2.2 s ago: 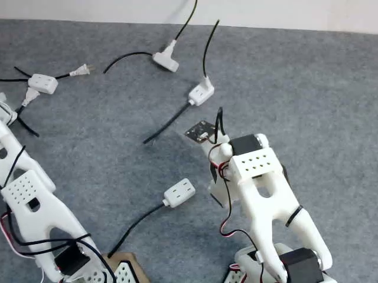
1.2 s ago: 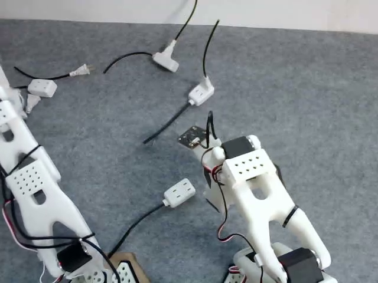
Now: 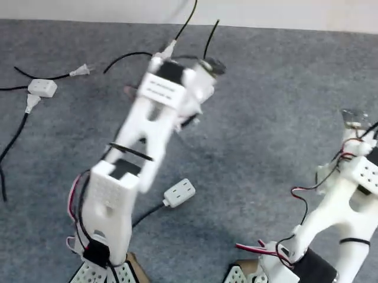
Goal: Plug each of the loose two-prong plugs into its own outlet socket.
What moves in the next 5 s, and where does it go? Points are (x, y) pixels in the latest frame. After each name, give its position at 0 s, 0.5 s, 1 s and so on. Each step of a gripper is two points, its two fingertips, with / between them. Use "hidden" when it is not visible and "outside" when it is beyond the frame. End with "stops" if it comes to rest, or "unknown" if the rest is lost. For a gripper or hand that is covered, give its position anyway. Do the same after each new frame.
left gripper: (174, 123)/(182, 129) (224, 149)/(223, 163) (210, 137)/(223, 156) (119, 109)/(155, 126) (65, 100)/(108, 113) (60, 101)/(104, 113) (54, 102)/(96, 114) (52, 103)/(94, 114) (52, 103)/(94, 114) (49, 104)/(91, 114) (47, 104)/(89, 114)
right gripper: (331, 180)/(322, 179) (331, 191)/(323, 189) (313, 185)/(304, 186) (277, 169)/(261, 172) (250, 160)/(234, 171) (240, 156)/(229, 175) (244, 159)/(235, 177) (245, 161)/(238, 177) (243, 163)/(238, 174) stops

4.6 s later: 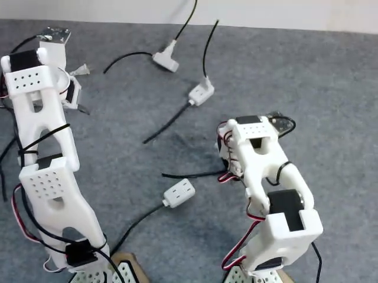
white two-prong plug with short black cord: (221, 172) (223, 173) (224, 173) (246, 148) (255, 143) (248, 159) hidden hidden (227, 179) stops
white outlet socket with curved black cord: (168, 201) (168, 203) (168, 203) (172, 211) (175, 216) stops
left gripper: (48, 104)/(90, 114) (47, 104)/(89, 114) (47, 104)/(88, 115) (47, 104)/(88, 117) (56, 105)/(96, 123) (68, 106)/(101, 123) (67, 110)/(83, 116) (52, 121)/(63, 125) (31, 131)/(41, 134) (20, 136)/(30, 138) (17, 137)/(27, 139)
right gripper: (241, 164)/(237, 174) (242, 165)/(239, 175) (243, 165)/(240, 175) (247, 145)/(242, 154) (240, 138)/(235, 147) (218, 141)/(213, 150) (207, 138)/(201, 146) (210, 151)/(205, 159) (211, 165)/(208, 174) (212, 172)/(210, 181) (211, 173)/(210, 183)

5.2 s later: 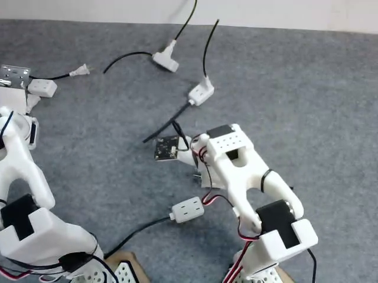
white two-prong plug with short black cord: (229, 181) (227, 184) (227, 184) (226, 184) (226, 184) hidden hidden (204, 158) hidden (200, 193) (202, 192)
left gripper: (17, 137)/(27, 139) (17, 137)/(27, 139) (17, 137)/(27, 139) (15, 138)/(25, 140) (26, 135)/(36, 137) (55, 126)/(65, 128) (81, 135)/(92, 138) (99, 143)/(114, 147) (106, 142)/(124, 146) (102, 135)/(122, 136) (116, 128)/(146, 136)
right gripper: (211, 173)/(210, 183) (210, 176)/(209, 186) (210, 177)/(209, 187) (209, 177)/(207, 187) (204, 165)/(201, 174) (193, 137)/(187, 144) (198, 131)/(191, 137) (197, 141)/(190, 147) (178, 170)/(171, 177) (187, 167)/(179, 173) (190, 166)/(182, 172)

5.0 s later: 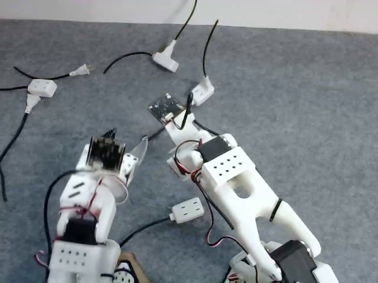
left gripper: (116, 128)/(146, 136) (126, 127)/(156, 138) (137, 126)/(166, 140) (142, 126)/(171, 142) (140, 131)/(171, 146) (144, 138)/(174, 153) (148, 144)/(176, 160) (126, 134)/(155, 147) (119, 121)/(153, 134) (118, 123)/(154, 137) (122, 127)/(161, 139)
right gripper: (190, 166)/(182, 172) (188, 167)/(181, 173) (187, 168)/(179, 174) (186, 168)/(178, 173) (187, 162)/(179, 168) (187, 155)/(179, 161) (187, 148)/(179, 154) (188, 157)/(181, 163) (185, 166)/(177, 173) (182, 167)/(175, 174) (180, 165)/(173, 172)

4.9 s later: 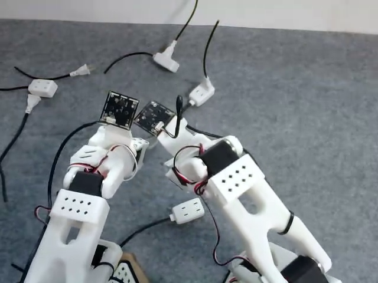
left gripper: (123, 125)/(159, 140) (121, 133)/(165, 136) (122, 133)/(165, 134) (136, 147)/(175, 154) (113, 154)/(144, 159) (90, 160)/(113, 164) (71, 165)/(87, 168) (67, 167)/(80, 169) (64, 168)/(76, 169) stops
right gripper: (181, 167)/(174, 174) (175, 156)/(168, 163) (178, 153)/(171, 160) (178, 154)/(171, 162) (183, 164)/(180, 172) (188, 173)/(188, 182) (192, 181)/(195, 191) (193, 185)/(196, 194) (191, 191)/(194, 200) (184, 200)/(189, 209) (183, 201)/(187, 210)

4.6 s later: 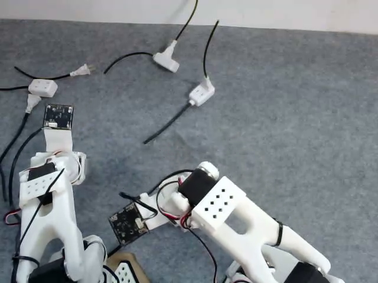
left gripper: (64, 168)/(76, 169) (64, 168)/(76, 169) (64, 168)/(76, 169) (62, 165)/(74, 167) (59, 161)/(71, 162) (56, 157)/(68, 158) (38, 142)/(55, 141) (17, 125)/(40, 122) (6, 114)/(33, 110) (3, 109)/(28, 103) (19, 116)/(41, 111)
right gripper: (183, 202)/(188, 210) (182, 201)/(187, 210) (182, 200)/(187, 209) (182, 200)/(187, 208) (183, 200)/(189, 208) (185, 199)/(190, 208) (185, 199)/(190, 207) (185, 198)/(191, 207) (186, 195)/(192, 206) (184, 193)/(194, 208) (201, 181)/(207, 199)

